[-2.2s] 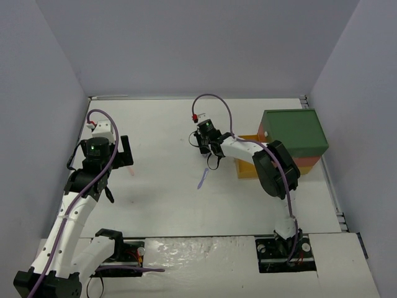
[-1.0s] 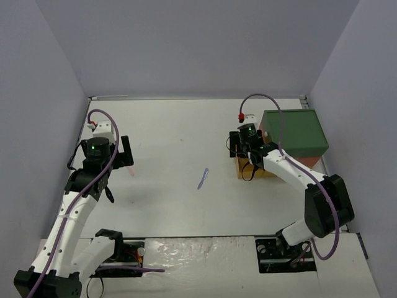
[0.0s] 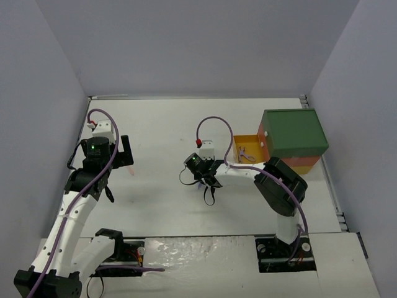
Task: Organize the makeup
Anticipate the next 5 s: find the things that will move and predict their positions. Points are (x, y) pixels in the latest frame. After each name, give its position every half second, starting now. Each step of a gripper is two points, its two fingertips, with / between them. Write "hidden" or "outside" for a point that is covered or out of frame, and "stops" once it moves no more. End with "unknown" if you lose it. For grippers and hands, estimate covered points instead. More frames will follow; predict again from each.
slim lavender makeup tool: (203, 179) (211, 168) hidden (257, 163) (257, 163) (257, 163) (257, 163) (257, 163) hidden hidden hidden
slim pink makeup tool: (129, 168) (129, 168) (129, 168) (129, 168) (129, 168) (129, 168) (130, 168) (147, 163) (177, 151) (184, 154) (192, 154)
robot's left gripper: (103, 156)/(128, 153) (102, 156)/(128, 153) (104, 156)/(129, 152) (114, 163)/(136, 156) (119, 167)/(137, 159) (118, 165)/(129, 160) (124, 161)/(126, 160) (149, 151)/(151, 150) (174, 139)/(176, 138) (180, 140)/(182, 139) (175, 144)/(185, 139)
robot's right gripper: (200, 173)/(207, 173) (201, 170)/(203, 169) (244, 140)/(247, 140) (235, 143)/(258, 141) (235, 141)/(258, 139) (233, 146)/(256, 143) (232, 147)/(255, 144) (203, 159)/(222, 150) (178, 159)/(192, 150) (177, 150)/(183, 147) (187, 149)/(189, 148)

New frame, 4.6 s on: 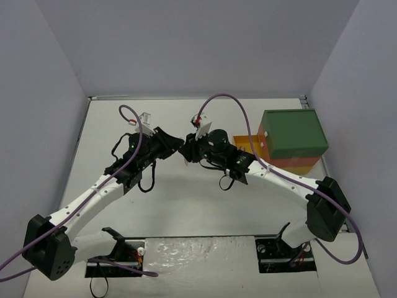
slim pink makeup tool: (185, 155) (193, 153) hidden hidden hidden hidden hidden hidden hidden hidden hidden
yellow drawer: (253, 156) (253, 156) (253, 156) (253, 156) (253, 156) (258, 156) (268, 156) (274, 155) stops
robot's left gripper: (180, 141)/(182, 140) (171, 146)/(185, 140) (130, 141)/(153, 137) (110, 151)/(135, 147) (106, 153)/(131, 149) (105, 153)/(130, 149) (105, 154)/(130, 149) (105, 154)/(130, 149) (104, 154)/(129, 149) (100, 152)/(126, 147) (86, 147)/(114, 142)
robot's right gripper: (178, 149)/(182, 147) (191, 150)/(193, 149) (240, 150)/(241, 150) (232, 150)/(254, 148) (202, 154)/(223, 149) (218, 152)/(238, 149) (232, 148)/(252, 145) (240, 150)/(260, 146) (224, 135)/(248, 131) (258, 117)/(288, 117) (286, 141)/(316, 143)

